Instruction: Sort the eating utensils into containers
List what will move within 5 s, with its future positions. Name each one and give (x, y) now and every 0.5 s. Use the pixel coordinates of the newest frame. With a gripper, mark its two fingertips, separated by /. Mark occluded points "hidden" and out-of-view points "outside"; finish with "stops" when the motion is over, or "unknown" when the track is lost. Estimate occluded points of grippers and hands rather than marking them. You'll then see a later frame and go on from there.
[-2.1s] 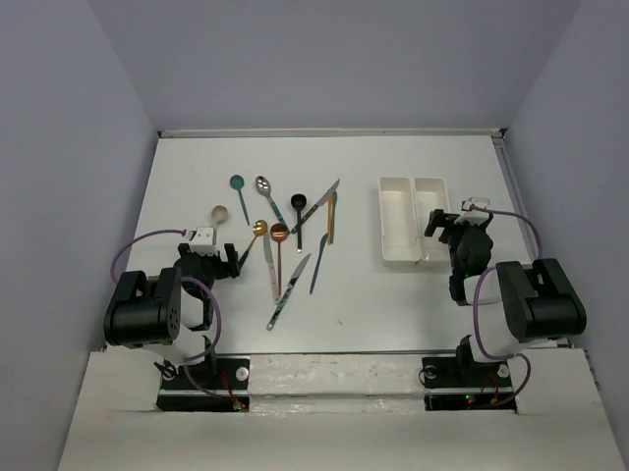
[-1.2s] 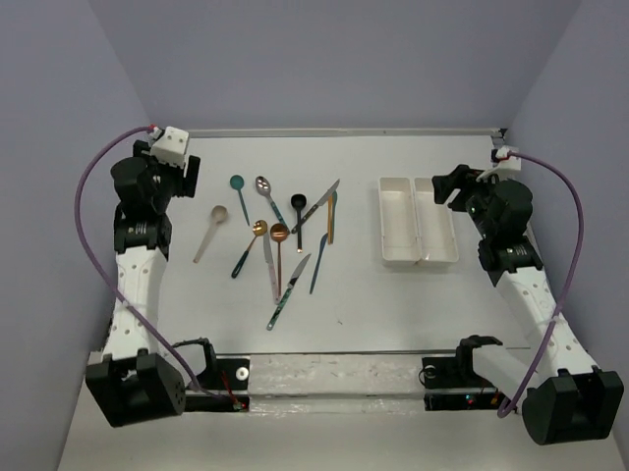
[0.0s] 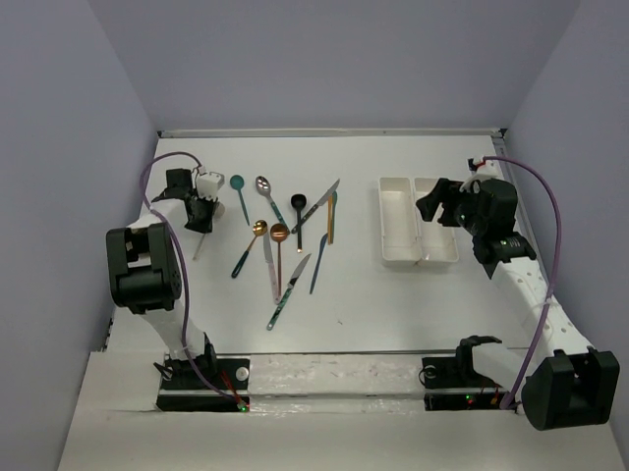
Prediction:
beige spoon: (209, 229) (216, 186) (233, 178) (234, 175) (270, 171) (356, 164) (398, 182) (401, 197) (395, 185) (396, 185) (392, 204)
robot's left gripper: (212, 228)/(212, 228) (215, 172)/(216, 173) (235, 182)/(236, 182) (240, 178)/(241, 179) (239, 177)/(240, 178) (214, 177)/(246, 190) (212, 184)/(244, 196) (211, 184)/(243, 197) (259, 185)/(279, 201) (244, 187)/(270, 206) (237, 206)/(262, 223)
robot's right gripper: (415, 201)/(438, 202) (328, 184)/(344, 175) (235, 201)/(249, 184) (219, 209)/(229, 196) (223, 202)/(223, 202) (314, 188)/(315, 187) (387, 223)/(387, 223) (390, 227)/(391, 227) (374, 216)/(374, 215) (390, 216)/(391, 216) (391, 228)/(397, 229)

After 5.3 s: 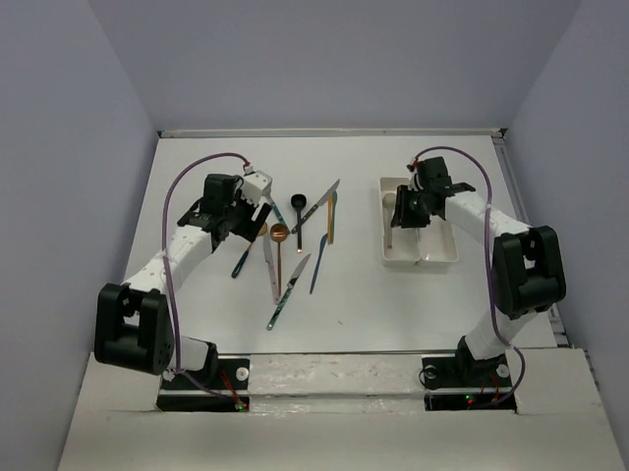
gold spoon with dark green handle: (251, 246) (250, 246) (249, 247) (250, 229) (252, 201) (253, 192) (254, 190) (264, 194) (306, 194) (400, 200) (396, 221)
robot's left gripper: (235, 212)/(259, 227) (243, 235)/(261, 248) (245, 247)/(251, 251) (244, 253)/(244, 253) (250, 207)/(250, 207) (253, 197)/(253, 197) (254, 196)/(254, 196) (254, 197)/(254, 197) (228, 192)/(258, 211) (218, 226)/(247, 241) (217, 231)/(246, 246)
robot's right gripper: (390, 225)/(398, 225) (383, 207)/(392, 206) (384, 214)/(393, 213) (384, 221)/(394, 220) (363, 201)/(372, 199) (266, 194)/(273, 190) (248, 183)/(254, 182) (244, 182)/(244, 182) (308, 170)/(308, 170) (394, 196)/(394, 196) (388, 211)/(399, 211)

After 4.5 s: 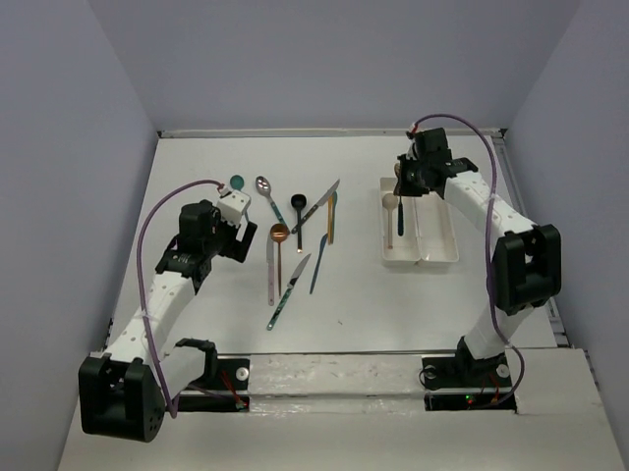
gold spoon with dark green handle: (400, 198) (396, 219) (395, 225) stops
black spoon: (299, 219) (299, 219) (299, 219) (299, 219) (297, 219) (299, 219) (301, 218) (376, 202) (399, 212) (392, 222) (391, 223)
robot's left gripper: (218, 226)/(248, 241) (217, 230)/(246, 245) (199, 225)/(231, 235) (186, 221)/(220, 228) (186, 221)/(220, 228) (186, 221)/(221, 228) (187, 222)/(221, 229) (187, 222)/(221, 229) (185, 222)/(220, 228) (202, 190)/(231, 196) (226, 198)/(249, 200)
robot's right gripper: (394, 192)/(394, 192) (388, 211)/(398, 212) (311, 202)/(322, 199) (290, 210)/(301, 207) (294, 210)/(302, 207) (294, 211)/(299, 210) (296, 215)/(298, 214) (353, 173)/(355, 173) (396, 209)/(398, 209) (388, 212)/(402, 212) (390, 205)/(404, 205)

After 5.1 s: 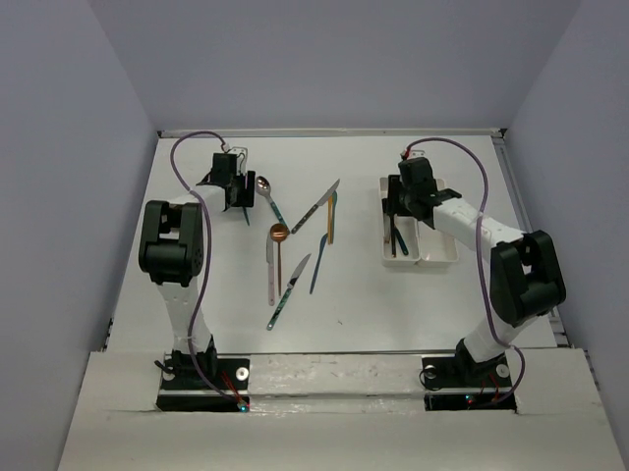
teal plastic spoon: (241, 196) (239, 198) (233, 198) (231, 160) (234, 169) (247, 180) (358, 182) (399, 205) (399, 221) stops
robot's left gripper: (227, 199)/(250, 200) (242, 197)/(242, 197) (235, 198)/(235, 198) (232, 160)/(232, 160) (236, 169)/(236, 169) (239, 176)/(239, 176) (208, 182)/(243, 190) (197, 192)/(231, 198) (199, 193)/(232, 199) (188, 195)/(223, 199) (185, 195)/(220, 200)
robot's right gripper: (391, 206)/(405, 206) (393, 206)/(407, 206) (383, 197)/(398, 196) (274, 194)/(287, 184) (230, 191)/(242, 182) (229, 194)/(229, 194) (374, 181)/(374, 181) (395, 221)/(395, 221) (391, 216)/(406, 217) (268, 234)/(280, 228) (275, 249)/(282, 245)

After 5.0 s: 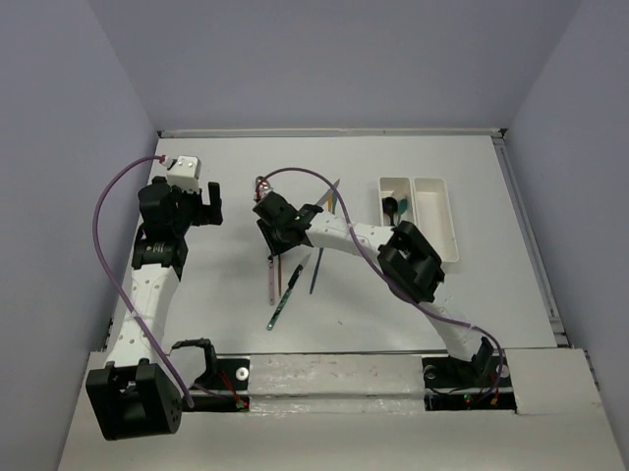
copper spoon: (279, 252) (282, 254) (286, 254) (312, 200) (398, 210) (398, 219) stops
steel knife with green handle: (289, 291) (289, 291) (346, 304) (345, 304) (345, 304) (345, 304) (345, 304) (342, 299) (334, 285) (421, 219) (437, 211)
blue plastic knife: (318, 263) (318, 263) (343, 264) (343, 264) (343, 264) (343, 264) hidden (343, 264) hidden (343, 264) (343, 264)
robot's right gripper: (275, 249)/(282, 245) (280, 252)/(284, 249) (284, 248)/(284, 248) (309, 195)/(309, 195) (400, 201)/(400, 201) (391, 202)/(405, 202) (327, 292)/(344, 279) (339, 311)/(349, 305) (341, 308)/(341, 308) (443, 176)/(443, 176) (436, 205)/(436, 205)

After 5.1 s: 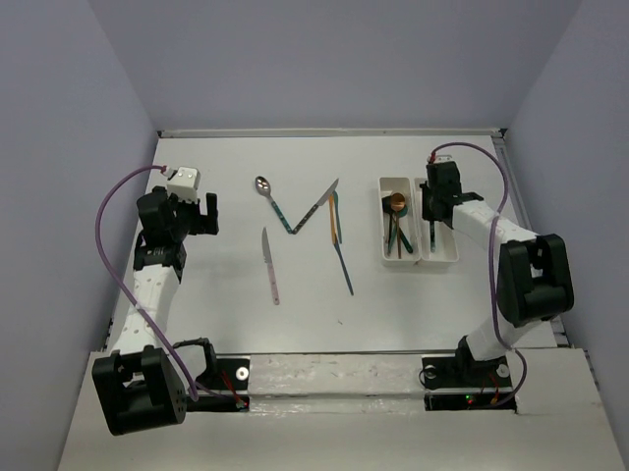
teal plastic knife: (337, 217) (337, 217) (338, 217) (338, 217) (339, 217) (346, 222) (365, 235) (365, 235) (363, 236) (357, 243) (345, 214)
robot's right gripper: (433, 212)/(433, 212) (396, 182)/(405, 180) (336, 218)/(341, 216) (335, 217)/(339, 216) (338, 216)/(338, 216) (344, 211)/(344, 211) (368, 178)/(368, 178) (359, 234)/(368, 230) (359, 234)/(364, 232) (354, 238)/(354, 238) (360, 198)/(360, 198)

